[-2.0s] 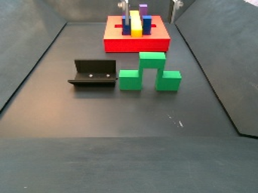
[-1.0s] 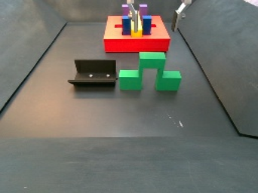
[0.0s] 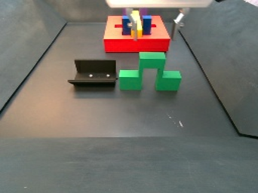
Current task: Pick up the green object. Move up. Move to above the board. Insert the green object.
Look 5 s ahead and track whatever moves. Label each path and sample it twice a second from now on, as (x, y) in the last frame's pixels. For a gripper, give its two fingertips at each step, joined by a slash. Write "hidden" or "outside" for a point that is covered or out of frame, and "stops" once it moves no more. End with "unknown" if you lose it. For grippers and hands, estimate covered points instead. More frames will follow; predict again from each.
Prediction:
green arch-shaped block: (151, 72) (151, 72) (152, 72) (153, 72) (155, 71) (157, 71) (156, 72) (158, 68) (161, 45) (164, 21) hidden
gripper: (136, 38)/(171, 39) (137, 49)/(172, 50) (135, 64)/(169, 64) (141, 63)/(174, 63) (140, 62)/(173, 61) (149, 61)/(163, 61) (148, 62)/(162, 61) (150, 63)/(164, 62) (146, 58)/(161, 58) (152, 19)/(170, 18) outside

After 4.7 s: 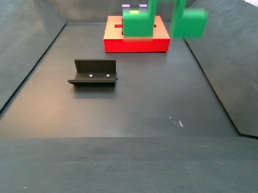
green arch-shaped block: (166, 12) hidden hidden hidden hidden (132, 0) (135, 1) (136, 2) (137, 4) (137, 6) (136, 12)
gripper: outside outside outside outside outside outside outside outside outside outside (131, 2)/(141, 2)

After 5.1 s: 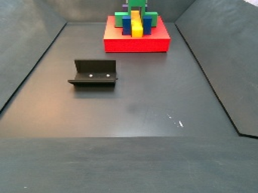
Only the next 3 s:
green arch-shaped block: (136, 13) (135, 13) (135, 14) (135, 14) (136, 15) (136, 18) (135, 23)
gripper: (131, 2)/(141, 2) (129, 2)/(139, 2) (129, 3)/(139, 3) (129, 3)/(139, 3) (131, 5)/(141, 5) (130, 10)/(140, 10) (129, 15)/(139, 16)

